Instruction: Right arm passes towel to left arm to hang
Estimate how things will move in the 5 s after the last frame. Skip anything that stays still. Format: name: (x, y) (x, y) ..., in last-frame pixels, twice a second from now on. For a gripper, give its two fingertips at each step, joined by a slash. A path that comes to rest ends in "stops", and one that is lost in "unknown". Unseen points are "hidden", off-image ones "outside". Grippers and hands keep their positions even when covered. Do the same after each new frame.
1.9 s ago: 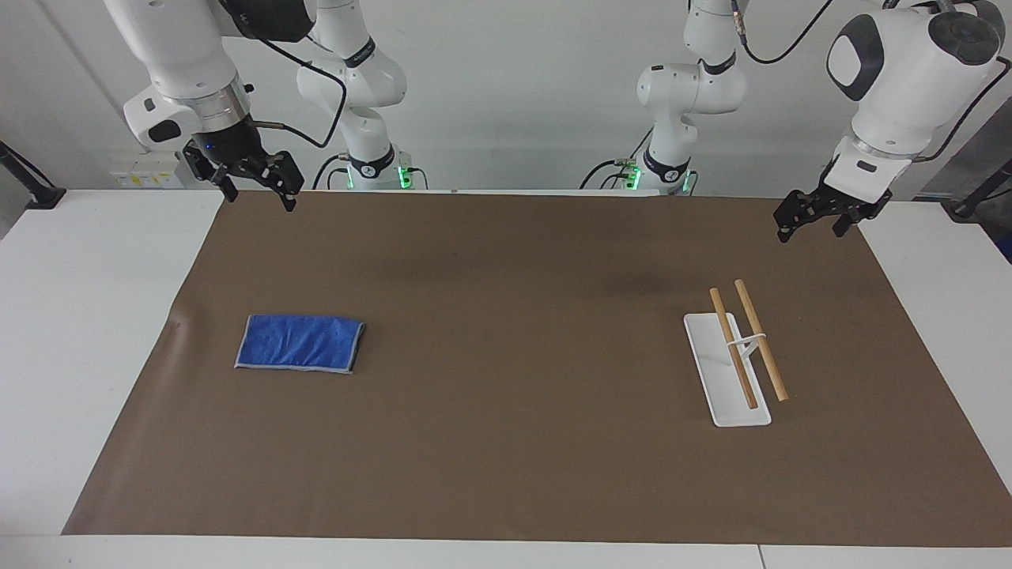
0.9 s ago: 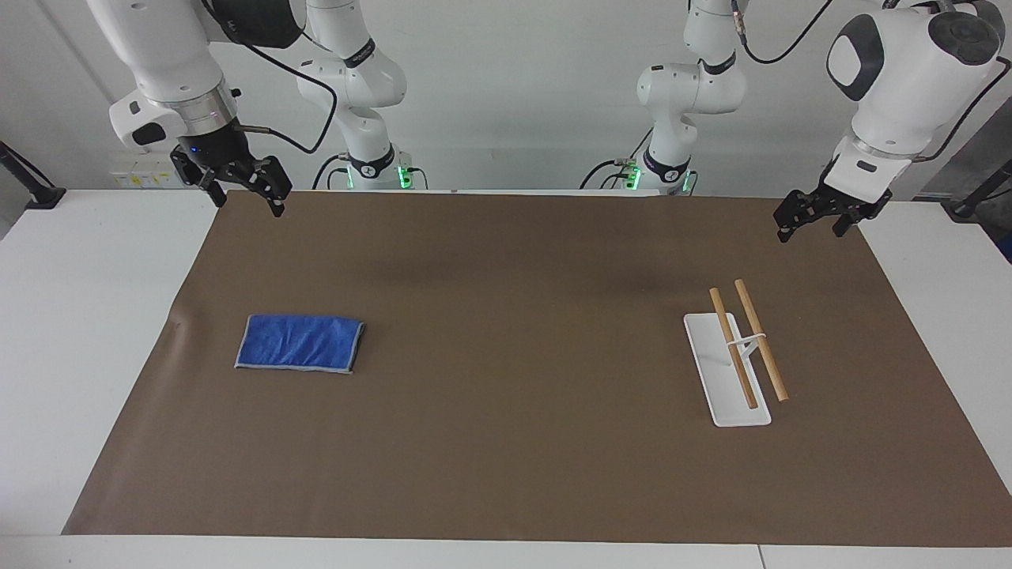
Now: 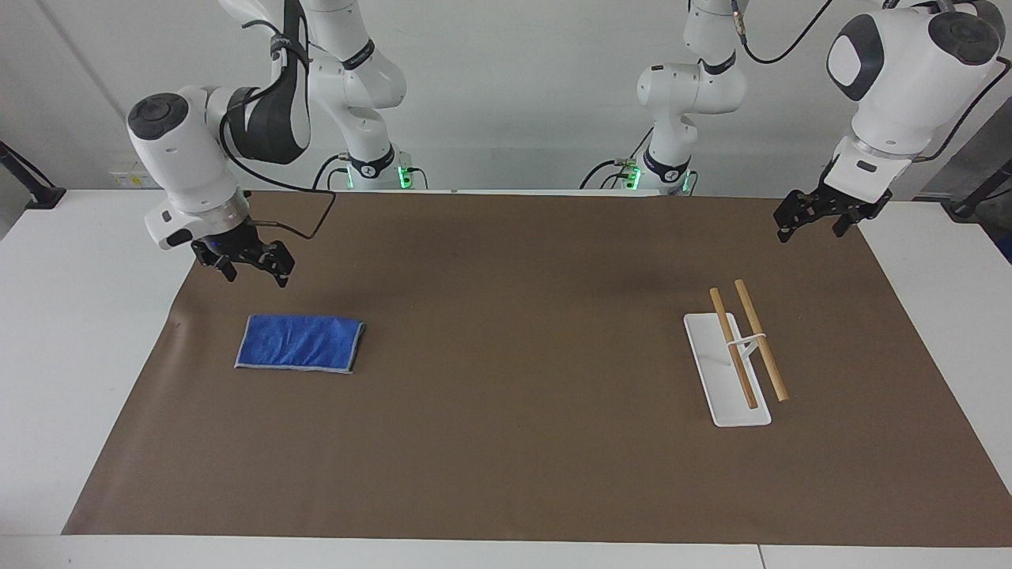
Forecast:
blue towel: (299, 343) (299, 343) (299, 343) (299, 343) (299, 343) (297, 345) (299, 346) (304, 334) (368, 312) (422, 293) (459, 282)
robot's right gripper: (233, 276)/(281, 282) (255, 321)/(299, 326) (267, 337)/(309, 340) (276, 341)/(317, 344) (279, 342)/(316, 344) (294, 345)/(301, 346) (288, 343)/(295, 344) (290, 324)/(297, 324) (346, 302)/(352, 301) (419, 284)/(423, 282) (466, 272)/(470, 271)

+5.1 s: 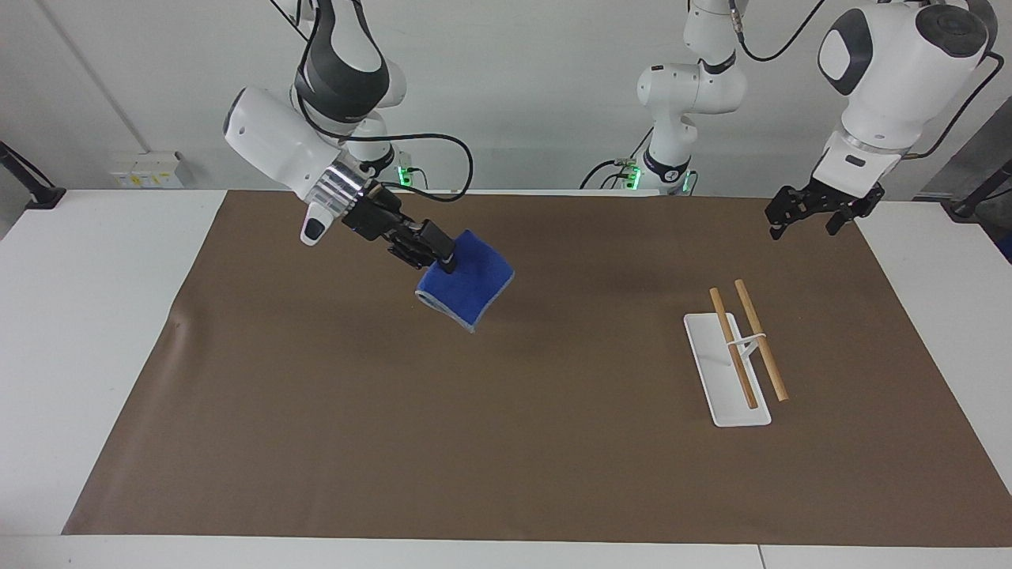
blue towel: (466, 280) (519, 264) (529, 258) (540, 252) (562, 237) (565, 234) (568, 234) (569, 234) (573, 236) (585, 253) (618, 266)
robot's left gripper: (758, 231)/(811, 227) (698, 236)/(736, 220) (654, 239)/(676, 217) (616, 254)/(626, 232) (601, 253)/(610, 231) (591, 250)/(597, 229) (590, 248)/(592, 242) (592, 245)/(593, 245) (593, 245)/(594, 245) (606, 251)/(607, 251) (686, 277)/(687, 276)
robot's right gripper: (478, 269)/(482, 268) (507, 259)/(511, 259) (519, 253)/(523, 252) (541, 240)/(544, 240) (555, 231)/(559, 231) (557, 229)/(561, 228) (557, 229)/(561, 228) (557, 229)/(561, 228) (545, 227)/(564, 223) (501, 229)/(535, 221) (442, 230)/(483, 227)

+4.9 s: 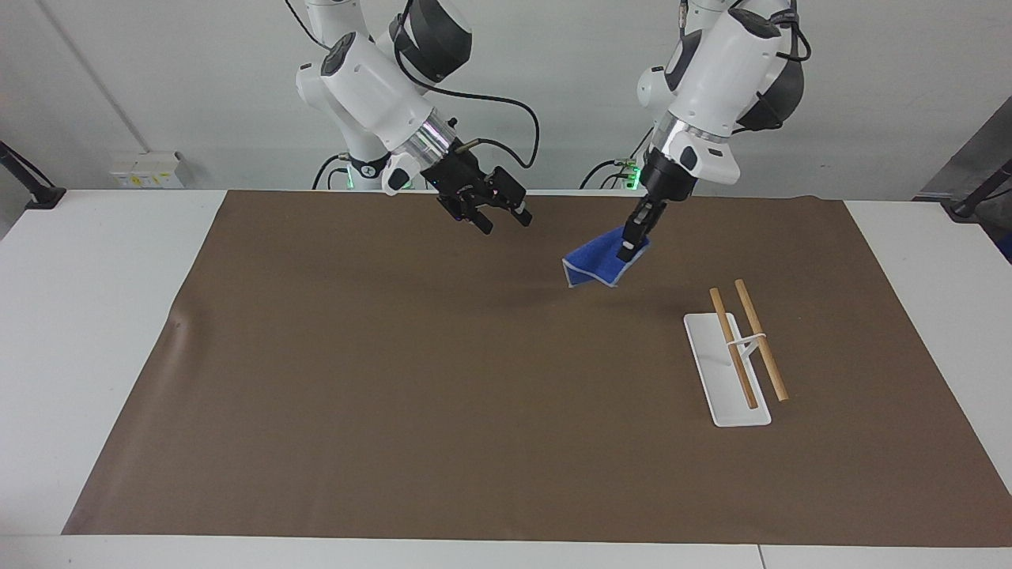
blue towel: (602, 258) (658, 288) (707, 320) (751, 338) (766, 342) (764, 344) (753, 340) (741, 339) stops
robot's left gripper: (668, 272)/(668, 272) (694, 286)/(695, 286) (717, 322)/(717, 321) (796, 341)/(796, 340) (816, 348)/(816, 347) (817, 345)/(816, 345) (800, 335)/(800, 335) (786, 329)/(786, 328) (780, 330)/(780, 329) (791, 335)/(788, 320) (826, 336)/(822, 316)
robot's right gripper: (456, 232)/(496, 227) (406, 229)/(449, 230) (335, 214)/(382, 218) (271, 210)/(323, 216) (236, 219)/(291, 227) (224, 229)/(280, 239) (240, 214)/(294, 224) stops

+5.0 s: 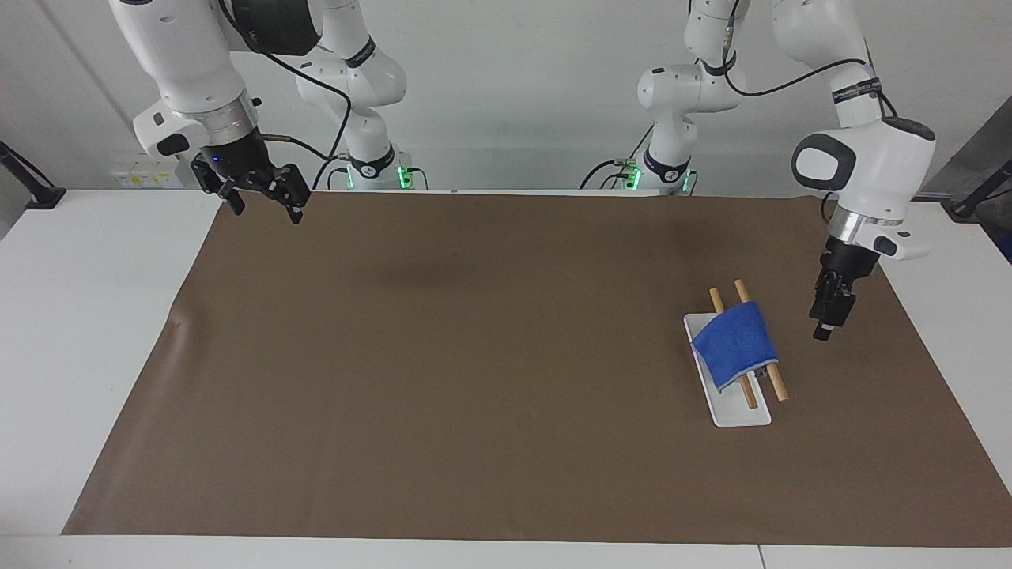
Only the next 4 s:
robot's left gripper: (828, 336)/(823, 316) (872, 313)/(873, 291) (875, 272)/(889, 252) (857, 230)/(891, 213) (825, 220)/(869, 207) (820, 213)/(868, 204) (818, 208)/(869, 200) (812, 198)/(865, 191) (813, 197)/(866, 190)

